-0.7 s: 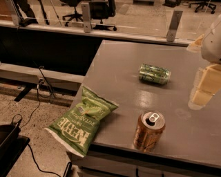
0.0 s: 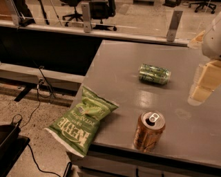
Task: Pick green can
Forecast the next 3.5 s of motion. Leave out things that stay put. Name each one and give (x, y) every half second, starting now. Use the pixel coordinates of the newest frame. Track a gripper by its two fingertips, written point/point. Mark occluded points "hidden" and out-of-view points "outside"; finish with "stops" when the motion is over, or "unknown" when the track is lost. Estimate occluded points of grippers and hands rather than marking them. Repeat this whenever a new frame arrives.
green can: (155, 74) (155, 74) (155, 74) (155, 74) (154, 74) (154, 73) (156, 69) (158, 64)
robot gripper: (193, 103)/(189, 45) (186, 86)/(189, 36) (176, 83)/(182, 41) (164, 87)/(171, 52) (157, 88)/(163, 62) (155, 87)/(159, 68) (158, 82)/(162, 64) (161, 78)/(164, 59)

